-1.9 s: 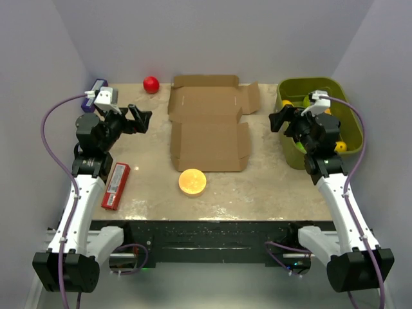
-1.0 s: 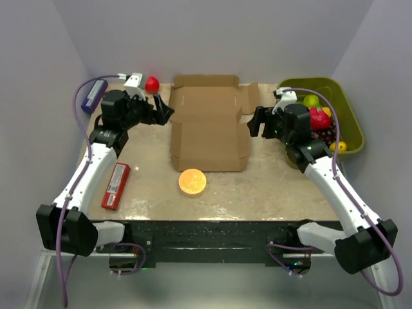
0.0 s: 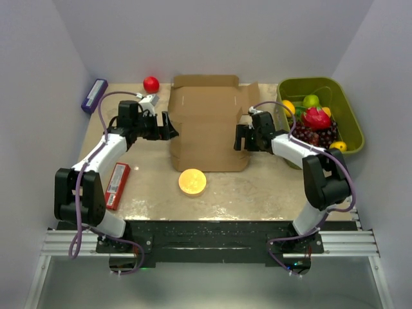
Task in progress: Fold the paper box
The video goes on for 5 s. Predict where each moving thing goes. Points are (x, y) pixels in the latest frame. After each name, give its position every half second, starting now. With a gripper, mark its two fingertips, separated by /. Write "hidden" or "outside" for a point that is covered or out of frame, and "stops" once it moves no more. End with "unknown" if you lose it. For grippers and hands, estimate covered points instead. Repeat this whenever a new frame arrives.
brown cardboard box: (209, 122) (209, 122) (206, 121) (199, 119) (193, 120) (192, 135) (185, 156) (190, 157) (194, 153) (186, 146) (158, 140)
robot's left gripper: (162, 133)/(178, 134) (159, 134)/(176, 135) (155, 136)/(172, 135) (146, 128)/(163, 126) (128, 120)/(145, 116) (129, 121)/(146, 117) (130, 127)/(147, 123) (130, 139)/(148, 135) (149, 140)/(150, 140) (139, 125)/(139, 125) (105, 123)/(105, 123)
robot's right gripper: (235, 147)/(253, 147) (238, 144)/(251, 145) (241, 140)/(242, 140) (234, 125)/(234, 125) (230, 120)/(230, 120) (229, 141)/(230, 141) (225, 164)/(225, 164) (231, 167)/(231, 167) (236, 168)/(237, 168) (235, 163)/(235, 163) (196, 179)/(207, 175)

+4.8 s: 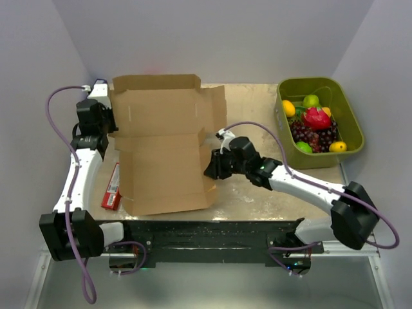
brown cardboard box: (165, 142) (143, 136) (130, 132) (132, 128) (157, 126) (176, 136) (184, 145) (188, 151) (193, 157) (189, 156) (184, 154)
round yellow sponge: hidden hidden (200, 191) (208, 184) hidden (243, 163) (245, 169) (247, 176) (248, 184) (248, 186) (247, 188)
robot's left gripper: (110, 118)/(110, 118) (88, 128)/(88, 128) (70, 129)/(70, 129) (75, 126)/(75, 126) (104, 116)/(104, 116) (123, 116)/(123, 116) (143, 120)/(143, 120) (146, 122)/(146, 122) (146, 121)/(146, 121) (137, 116)/(150, 122) (126, 123)/(143, 125)
robot's right gripper: (204, 173)/(209, 171) (182, 189)/(195, 181) (168, 202)/(176, 196) (178, 193)/(186, 189) (216, 176)/(225, 174) (212, 158)/(229, 151) (196, 125)/(213, 112) (203, 108)/(219, 92) (202, 104)/(208, 94) (205, 103)/(205, 103) (205, 103)/(206, 103)

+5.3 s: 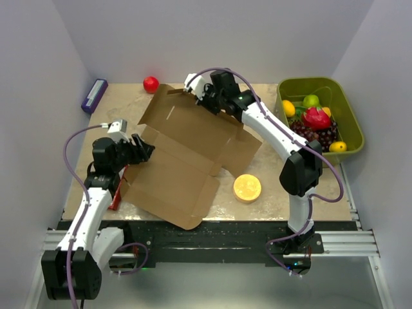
brown cardboard box: (185, 154) (189, 154) (194, 156) (194, 160) (192, 163) (191, 164) (190, 167) (185, 173) (185, 172) (184, 167) (182, 162)
round yellow sponge: (247, 188) (249, 190) (252, 195) stops
robot's left gripper: (142, 147)/(153, 146) (145, 158)/(152, 156) (148, 168)/(153, 165) (135, 139)/(152, 134) (136, 119)/(153, 122) (142, 117)/(152, 120) (148, 115)/(148, 115) (145, 115)/(145, 115) (138, 117)/(154, 120) (144, 129)/(155, 130) (146, 124)/(146, 124)
robot's right gripper: (206, 104)/(206, 104) (208, 104)/(208, 104) (205, 107)/(205, 107) (202, 108)/(202, 108) (199, 110)/(199, 110) (196, 113)/(196, 113) (195, 117)/(197, 111) (188, 113)/(202, 96) (195, 136)/(210, 126) (189, 145)/(202, 141) (177, 135)/(190, 140)

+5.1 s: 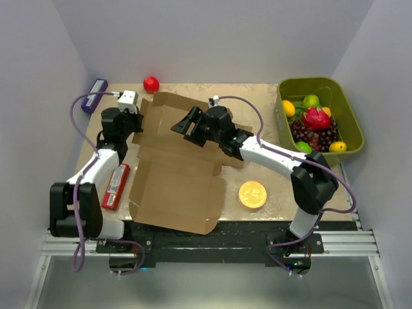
brown cardboard box: (182, 161) (186, 153) (189, 155) (195, 159) (203, 157) (208, 150) (210, 145) (212, 147) stops
round yellow sponge: (252, 195) (252, 195) (252, 195) (254, 195) (266, 193) (285, 190) (297, 188) stops
robot's left gripper: (142, 115)/(142, 115) (142, 112)/(142, 112) (146, 110)/(146, 110) (153, 114)/(153, 114) (152, 115)/(152, 115) (141, 113)/(156, 119) (142, 121)/(156, 125) (183, 154)/(190, 158) (180, 171)/(185, 173) (176, 176)/(180, 176) (183, 161)/(187, 162)
robot's right gripper: (173, 128)/(185, 136) (189, 108)/(195, 124) (205, 87)/(209, 105) (209, 96)/(213, 113) (208, 109)/(209, 111) (203, 108)/(203, 108) (203, 109)/(203, 109) (205, 112)/(205, 113) (208, 113)/(208, 113) stops

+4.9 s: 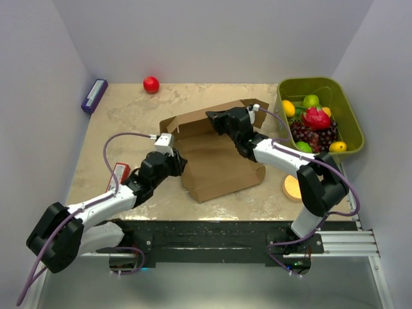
robot's left gripper: (181, 159)/(186, 160) (184, 173)/(187, 173) (185, 172)/(190, 173) (182, 140)/(193, 143) (158, 125)/(172, 132) (158, 124)/(174, 133) (164, 122)/(180, 131) (162, 122)/(180, 131) (182, 143)/(194, 149) (177, 158)/(187, 161) (166, 153)/(174, 153)

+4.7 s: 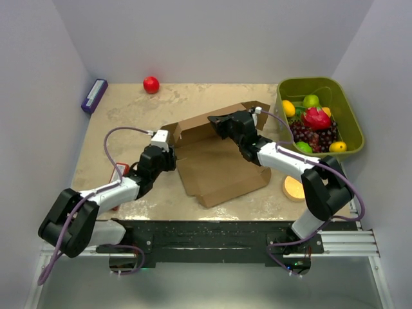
robot's left gripper: (167, 155)/(176, 156) (164, 152)/(171, 152) (164, 151)/(167, 150) (164, 149)/(168, 149) (160, 150)/(171, 150) (177, 164)/(181, 165) (169, 156)/(172, 156) (170, 151)/(173, 151) (175, 148)/(177, 147) (180, 158)/(185, 158) (179, 158)/(183, 159)

